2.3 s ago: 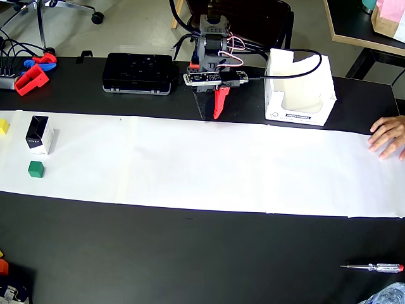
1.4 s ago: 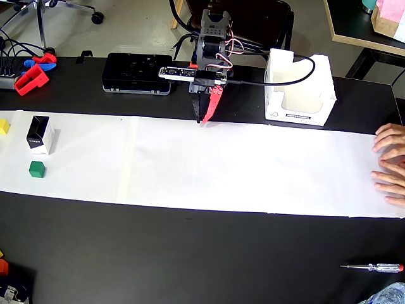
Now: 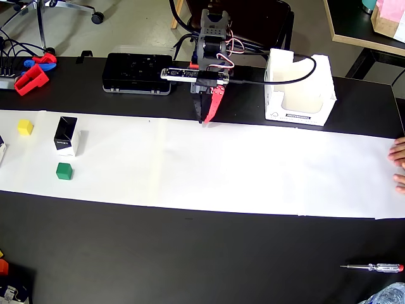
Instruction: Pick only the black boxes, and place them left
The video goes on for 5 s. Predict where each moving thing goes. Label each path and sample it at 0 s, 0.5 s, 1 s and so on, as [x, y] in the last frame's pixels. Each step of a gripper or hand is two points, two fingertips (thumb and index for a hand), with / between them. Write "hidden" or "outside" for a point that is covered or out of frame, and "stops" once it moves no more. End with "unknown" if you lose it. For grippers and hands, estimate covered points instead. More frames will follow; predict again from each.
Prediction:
black and white box: [67, 136] [80, 137] [90, 137] [101, 138] [110, 138] [124, 139] [132, 140] [140, 140] [145, 140] [149, 141] [193, 136]
black and white box: [1, 149] [6, 150] [11, 151] [20, 151] [28, 152] [39, 153] [47, 153] [55, 154] [63, 154] [70, 155] [80, 155]
black and white box: hidden hidden hidden [1, 127] [3, 126] [11, 126] [18, 126] [24, 126] [31, 127] [37, 127] [47, 127]
green cube: [65, 171] [77, 172] [87, 173] [99, 174] [108, 174] [121, 175] [130, 176] [139, 176] [148, 177] [156, 177] [167, 178]
yellow cube: [25, 127] [37, 127] [45, 128] [55, 129] [62, 129] [75, 129] [82, 130] [90, 131] [98, 131] [104, 131] [115, 131]
red cube: hidden hidden hidden hidden hidden hidden hidden hidden [11, 167] [17, 168] [26, 168]
hand on the right: [404, 167]/[395, 163] [404, 166]/[400, 160] [404, 156]/[394, 150] [402, 162]/[382, 156] [404, 163]/[386, 157] [404, 156]/[397, 149] [404, 160]/[398, 154] [404, 164]/[398, 158] [404, 160]/[399, 154] [403, 160]/[383, 154] [404, 166]/[388, 157]
hand on the left: [403, 165]/[394, 177] [388, 164]/[381, 176] [388, 165]/[380, 176] [399, 167]/[394, 171] [382, 162]/[378, 172] [392, 163]/[387, 173] [391, 165]/[387, 173] [391, 166]/[387, 173] [392, 167]/[389, 174] [402, 169]/[400, 175] [397, 159]/[393, 168]
gripper: [204, 124]/[204, 124] [205, 122]/[206, 123] [207, 113]/[229, 115] [203, 74]/[244, 77] [174, 77]/[220, 84] [147, 92]/[193, 101] [131, 114]/[176, 123] [124, 127]/[168, 136] [131, 144]/[166, 148] [141, 149]/[155, 150] [189, 146]/[204, 149]

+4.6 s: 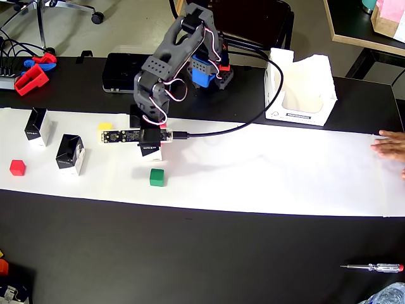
black and white box: [151, 141] [204, 135] [261, 104] [290, 80] [301, 61] [311, 73] [310, 87] stops
black and white box: [71, 155] [82, 155] [94, 156] [105, 157] [118, 157] [126, 158] [138, 158] [144, 158] [150, 158] [160, 158] [173, 158]
black and white box: [38, 127] [49, 127] [59, 128] [69, 129] [80, 129] [89, 129] [99, 129] [105, 129] [110, 129] [120, 129] [133, 130]
green cube: [157, 177] [170, 178] [182, 179] [195, 179] [208, 180] [217, 181] [229, 181] [235, 181] [240, 181] [250, 181] [263, 181]
yellow cube: [105, 131] [117, 131] [128, 132] [139, 132] [151, 132] [160, 133] [171, 134] [176, 134] [182, 134] [191, 134] [204, 134]
red cube: [18, 168] [28, 168] [38, 169] [49, 170] [59, 170] [68, 171] [79, 172] [84, 172] [89, 172] [99, 172] [112, 173]
hand on the right: [402, 162]/[380, 155] [404, 167]/[390, 158] [404, 155]/[389, 147] [404, 156]/[388, 148] [404, 165]/[389, 156] [404, 153]/[389, 145] [404, 160]/[389, 153] [404, 164]/[389, 158] [404, 167]/[390, 161] [404, 167]/[393, 161] [404, 165]/[398, 159]
hand on the left: [404, 170]/[402, 175] [395, 156]/[391, 167] [395, 160]/[392, 170] [394, 160]/[390, 171] [391, 157]/[386, 170] [393, 158]/[389, 168] outside outside outside outside outside
gripper: [147, 148]/[161, 148] [201, 144]/[216, 147] [267, 120]/[283, 118] [293, 80]/[308, 76] [296, 66]/[310, 65] [301, 77]/[315, 77] [299, 71]/[333, 71] [286, 74]/[324, 64] [224, 95]/[268, 95] [181, 108]/[225, 115] [162, 133]/[205, 142]

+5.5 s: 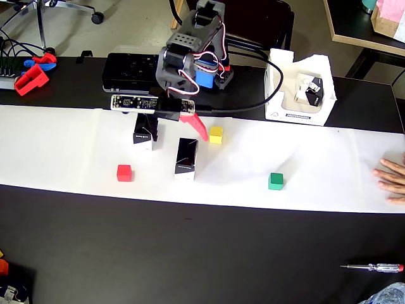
black and white box: [187, 159] [196, 160] [206, 160] [223, 156] [251, 129] [287, 92] [294, 85] [292, 87] [285, 95] stops
black and white box: [146, 130] [154, 131] [163, 131] [174, 132] [181, 132] [192, 133] [202, 134] [214, 135] [226, 136] [238, 137] [249, 138]
green cube: [276, 181] [285, 182] [294, 183] [304, 183] [312, 184] [322, 185] [331, 185] [341, 186] [351, 187] [361, 188] [371, 189]
yellow cube: [216, 135] [225, 136] [234, 136] [245, 137] [253, 138] [262, 139] [272, 140] [282, 140] [293, 142] [304, 143] [314, 144]
red cube: [124, 173] [133, 174] [143, 175] [154, 175] [162, 176] [173, 177] [184, 178] [196, 179] [208, 180] [220, 181] [232, 182]
hand on the right: [404, 163]/[403, 158] [402, 166]/[386, 154] [400, 167]/[380, 153] [403, 161]/[385, 153] [403, 150]/[387, 141] [399, 159]/[377, 148] [402, 152]/[384, 142] [403, 151]/[383, 140] [400, 156]/[376, 144] [398, 155]/[377, 143] [395, 153]/[378, 143]
hand on the left: [382, 161]/[373, 172] [393, 165]/[385, 174] [397, 161]/[388, 171] [383, 156]/[376, 169] [387, 158]/[381, 171] [397, 160]/[391, 171] [388, 156]/[381, 169] [390, 154]/[382, 167] [400, 154]/[392, 165] [398, 153]/[391, 164] [395, 152]/[391, 164]
gripper: [162, 141]/[208, 150] [182, 156]/[227, 162] [196, 160]/[234, 166] [220, 166]/[232, 168] [246, 131]/[259, 132] [287, 93]/[300, 92] [300, 72]/[311, 70] [290, 75]/[309, 74] [293, 80]/[327, 73] [252, 106]/[291, 102] [229, 118]/[268, 120]

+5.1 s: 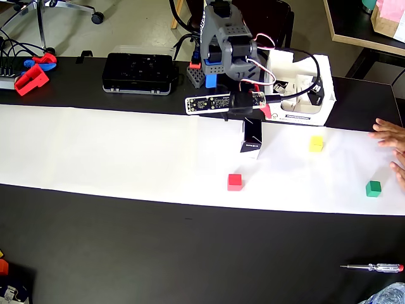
black and white box: [252, 138] [263, 139] [274, 140] [284, 140] [294, 130] [304, 105] [309, 75] [307, 82] [311, 95] stops
green cube: [373, 189] [383, 189] [390, 190] [398, 191] [401, 207] [398, 237] [398, 239] [398, 239] [398, 239] [398, 239] [402, 226]
yellow cube: [316, 144] [327, 144] [335, 146] [343, 147] [352, 148] [358, 149] [364, 150] [372, 150] [380, 151] [388, 152] [394, 143]
red cube: [235, 182] [247, 183] [257, 184] [267, 185] [277, 186] [285, 187] [291, 188] [302, 188] [312, 188] [321, 189] [323, 189]
hand on the right: [395, 153]/[378, 143] [403, 161]/[386, 152] [402, 159]/[387, 149] [401, 157]/[383, 145] [401, 163]/[388, 154] [404, 163]/[393, 157] [404, 159]/[396, 152] [402, 152]/[384, 144] [397, 155]/[379, 147] [392, 158]/[380, 149] [397, 152]/[387, 148]
hand on the left: [395, 152]/[390, 164] outside [395, 157]/[393, 168] [395, 167]/[395, 180] [383, 194]/[381, 212] [374, 205]/[368, 221] [390, 157]/[385, 168] [396, 159]/[391, 167] [393, 155]/[384, 166] [391, 157]/[385, 168] [395, 204]/[393, 216]
gripper: [229, 123]/[269, 125] [243, 127]/[282, 132] [261, 137]/[298, 144] [266, 144]/[283, 147] [285, 139]/[298, 140] [295, 111]/[309, 110] [303, 75]/[316, 72] [295, 79]/[320, 76] [294, 79]/[324, 67] [256, 87]/[256, 87] [202, 103]/[202, 103]

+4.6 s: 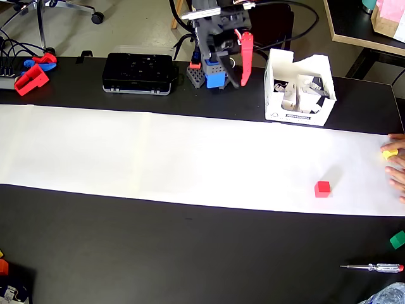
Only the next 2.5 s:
green cube: [398, 239] [403, 222] hidden hidden hidden hidden
yellow cube: [390, 152] [396, 141] [394, 139] [395, 139] [399, 139] hidden
hand on the right: [390, 158]/[381, 149] [398, 150]/[389, 148] [397, 148]/[387, 144] [397, 149]/[387, 144] [402, 149]/[392, 146] [404, 142]/[400, 140]
hand on the left: [390, 158]/[385, 168] [396, 215]/[396, 227] outside outside outside outside
gripper: [241, 91]/[241, 91] [197, 109]/[197, 109] [195, 126]/[195, 126] stops

